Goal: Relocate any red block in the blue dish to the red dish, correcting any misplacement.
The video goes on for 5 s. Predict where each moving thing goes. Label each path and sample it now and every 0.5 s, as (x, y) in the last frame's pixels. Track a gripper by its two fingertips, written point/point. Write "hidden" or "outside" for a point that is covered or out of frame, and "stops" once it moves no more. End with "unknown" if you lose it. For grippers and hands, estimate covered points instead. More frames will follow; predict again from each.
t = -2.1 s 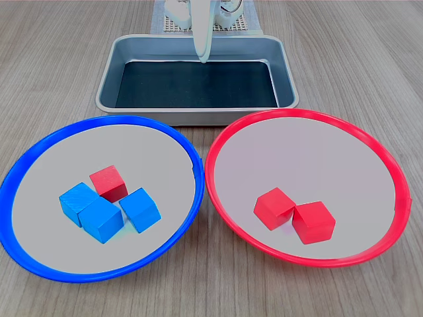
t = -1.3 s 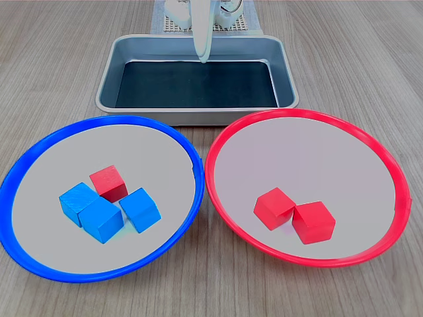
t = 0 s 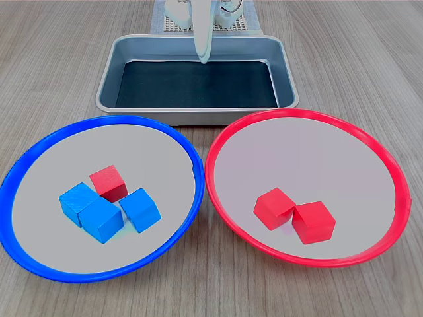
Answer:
red block: (109, 184) (109, 184) (109, 184) (109, 184) (109, 184) (109, 184) (109, 184) (108, 184) (111, 181) (136, 164) (161, 147)
white robot gripper: (204, 63)/(202, 56) (189, 33)/(188, 24) (138, 45)/(142, 40) (106, 99)/(119, 103) (81, 160)/(104, 175) (93, 168)/(120, 191) (94, 169)/(121, 193) (96, 175)/(119, 197) (101, 176)/(123, 198) (123, 160)/(149, 183) (144, 144)/(175, 168)

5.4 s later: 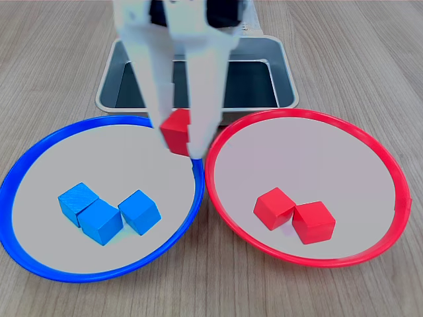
red block: (181, 133) (269, 148) (295, 166) (305, 185) stops
white robot gripper: (161, 131)/(196, 157) (247, 148)/(294, 157) (270, 167)/(322, 172) (278, 186)/(332, 190) (264, 149)/(317, 154) (219, 82)/(229, 75) (199, 46)/(197, 37) (204, 52)/(201, 44) (209, 58)/(206, 51) stops

